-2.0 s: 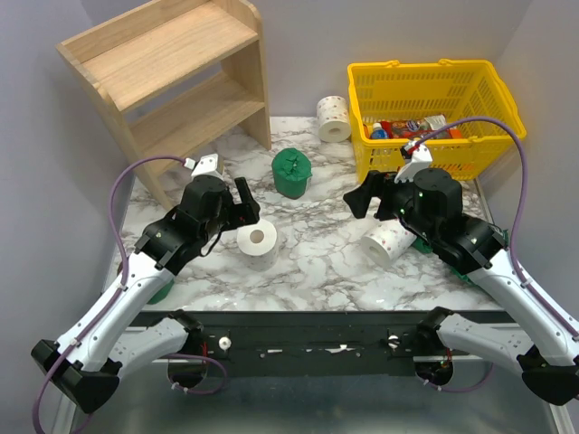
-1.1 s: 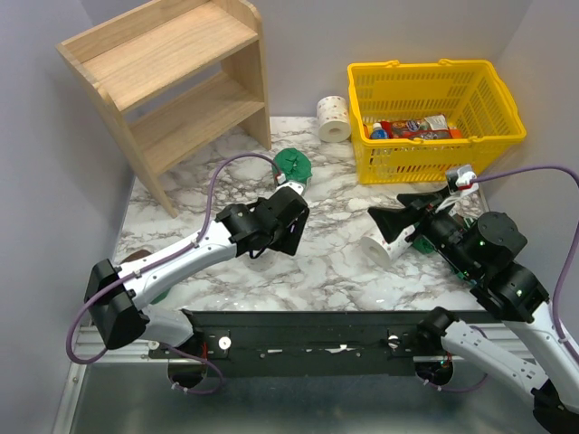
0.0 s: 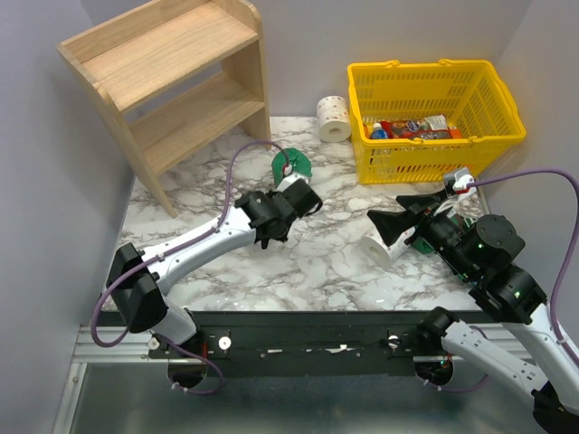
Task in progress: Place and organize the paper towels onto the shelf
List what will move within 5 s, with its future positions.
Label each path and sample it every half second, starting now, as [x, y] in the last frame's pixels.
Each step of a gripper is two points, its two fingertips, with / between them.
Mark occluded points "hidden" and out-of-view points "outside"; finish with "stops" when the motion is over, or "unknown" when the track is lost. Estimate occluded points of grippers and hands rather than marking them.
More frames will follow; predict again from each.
white patterned paper towel roll: hidden [220, 96] [156, 52] [146, 50] [136, 50] [127, 49] [114, 41] [116, 38] stops
robot's left gripper: [266, 226]/[276, 230] [236, 102]/[250, 106] [173, 51]/[187, 52] [163, 48]/[177, 50] [146, 49]/[165, 50] [127, 35]/[155, 38] [120, 27]/[149, 30] [168, 46]/[193, 52] [241, 120]/[276, 134] [270, 172]/[300, 189] [246, 178]/[278, 192]
robot's right gripper: [369, 210]/[396, 196] [370, 210]/[396, 196] [375, 210]/[401, 195] [378, 207]/[404, 192] [380, 206]/[406, 191] [382, 206]/[408, 190] [378, 204]/[405, 188] [374, 203]/[401, 188] [362, 207]/[393, 205] [361, 224]/[391, 220] [359, 233]/[387, 219]

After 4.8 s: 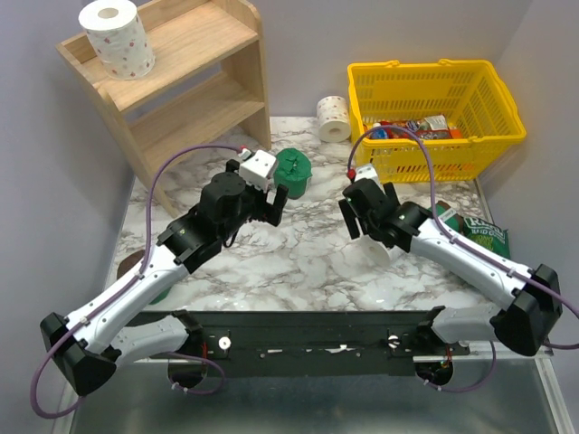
white patterned paper towel roll: [388, 241] [388, 241] [389, 239] [390, 236] [336, 230] [301, 224] [295, 228] [295, 231] [295, 231] [295, 231] hidden
robot's left gripper: [257, 182]/[287, 198] [237, 173]/[271, 186] [236, 173]/[270, 185] [237, 174]/[271, 186] [231, 173]/[266, 183] [222, 192]/[256, 200] [247, 200]/[277, 214] [291, 210]/[317, 225] [299, 220]/[323, 233] [298, 228]/[317, 240] [298, 219]/[306, 224]
robot's right gripper: [358, 224]/[388, 213] [362, 248]/[387, 229] [374, 245]/[395, 228] [380, 243]/[394, 230] [336, 228]/[351, 220] [298, 232]/[314, 227] [302, 212]/[332, 204] [348, 222]/[380, 213] [359, 224]/[391, 214] stops

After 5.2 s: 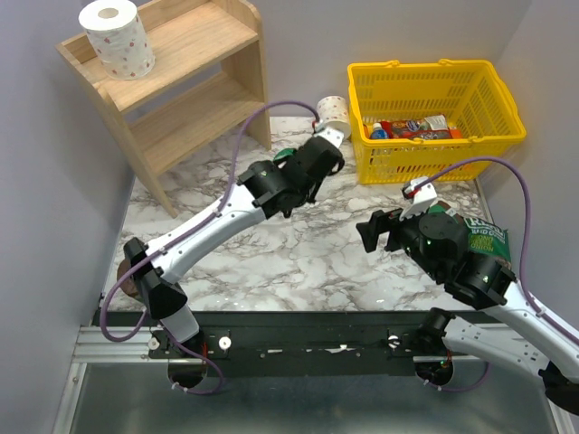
white patterned paper towel roll: [118, 38] [118, 38] [118, 38] [118, 38] [118, 38] [118, 38] [118, 38] [118, 38] [118, 38] [112, 39] [100, 40]
white patterned paper towel roll: hidden [232, 72] [176, 33] [181, 33] [176, 32] [173, 31] [171, 29] [170, 25] [172, 24] [165, 24] [149, 24]
robot's left gripper: [300, 181]/[308, 186] [246, 75]/[257, 78] [195, 33]/[208, 35] [199, 36]/[213, 40] [171, 27]/[204, 35] [160, 8]/[197, 15] outside/[194, 6] outside [189, 11]/[224, 20] [194, 19]/[227, 27] [170, 22]/[205, 29]
robot's right gripper: [358, 223]/[390, 213] [349, 225]/[379, 213] [345, 226]/[374, 214] [337, 224]/[366, 212] [337, 220]/[366, 208] [338, 221]/[366, 209] [336, 221]/[365, 209] [327, 219]/[356, 206] [327, 216]/[355, 203] [323, 212]/[351, 199] [317, 209]/[345, 197]

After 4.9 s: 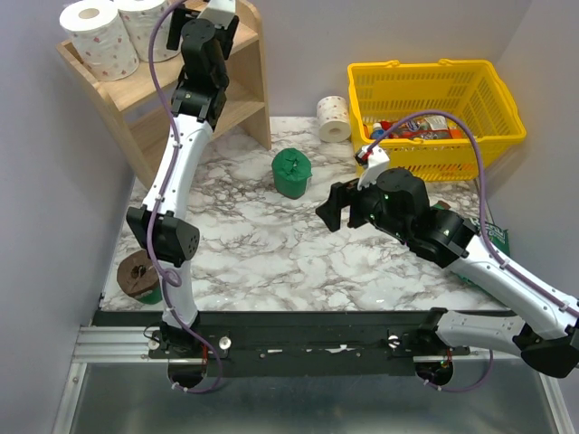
white patterned paper towel roll: [334, 119] [334, 119] [334, 119] [334, 119] [334, 119] [334, 119] [334, 119] [333, 117] [326, 112] [307, 95] [301, 175]
robot's left gripper: [173, 22]/[207, 29] [180, 20]/[221, 27] [179, 101]/[219, 108] [189, 171]/[224, 177] [189, 170]/[224, 174] [191, 164]/[225, 167] [180, 159]/[215, 160] [179, 157]/[215, 157] [175, 159]/[211, 159] [174, 166]/[210, 165] [170, 185]/[205, 185]
robot's right gripper: [317, 209]/[345, 198] [313, 178]/[345, 162] [324, 141]/[343, 118] [328, 146]/[334, 125] [335, 135]/[337, 114] [333, 132]/[335, 111] [332, 133]/[333, 113] [335, 121]/[336, 110] [331, 122]/[333, 113] [312, 97]/[318, 87] [306, 169]/[314, 157]

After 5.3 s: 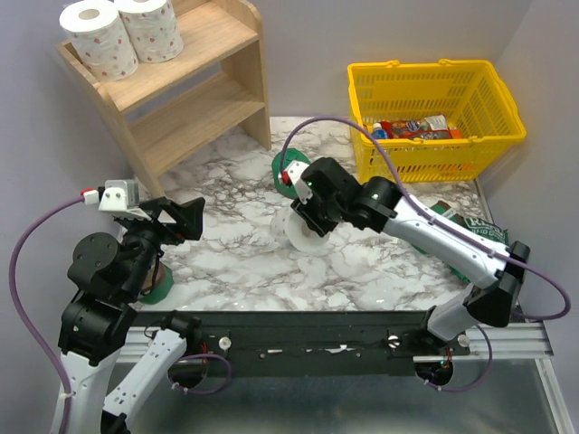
white patterned paper towel roll: [300, 227] [301, 248] [299, 250] [299, 250] [299, 250] [299, 250] hidden [298, 134] [254, 53] [240, 28] [233, 26]
robot's left gripper: [168, 196]/[203, 197] [172, 202]/[208, 203] [202, 189]/[236, 194] [293, 214]/[318, 232] [303, 231]/[325, 246] [306, 243]/[323, 254] [308, 246]/[317, 252] [311, 141]/[322, 147] [262, 51]/[276, 57] [255, 31]/[268, 37] [248, 25]/[261, 32]
robot's right gripper: [310, 225]/[318, 215] [304, 249]/[321, 231] [323, 238]/[349, 216] [359, 232]/[389, 213] [374, 232]/[404, 214] [373, 235]/[403, 217] [375, 235]/[405, 218] [376, 234]/[405, 216] [360, 243]/[385, 223] [355, 236]/[381, 216] [345, 236]/[371, 215]

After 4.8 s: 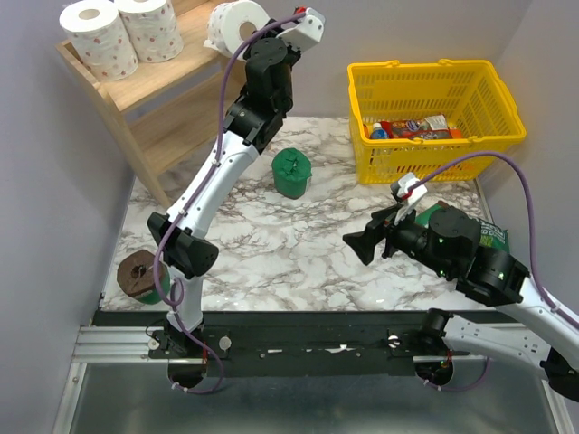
white patterned paper towel roll: [239, 29] [221, 20] [219, 16] [216, 14] [210, 11] [205, 10] stops
robot's left gripper: [253, 33]/[266, 40] [227, 5]/[247, 13] [223, 4]/[249, 14] [237, 11]/[258, 19] [217, 5]/[238, 11] [211, 11]/[231, 17] [216, 11]/[248, 20] [217, 52]/[260, 63] [198, 119]/[240, 127] [196, 159]/[235, 164] [199, 181]/[235, 182]
robot's right gripper: [345, 235]/[371, 214] [345, 237]/[372, 215] [344, 235]/[371, 213] [337, 234]/[363, 212] [332, 230]/[357, 208] [321, 230]/[345, 206] [321, 214]/[347, 189] [332, 226]/[359, 202] [327, 220]/[356, 198] [332, 222]/[363, 206] [349, 198]/[383, 193]

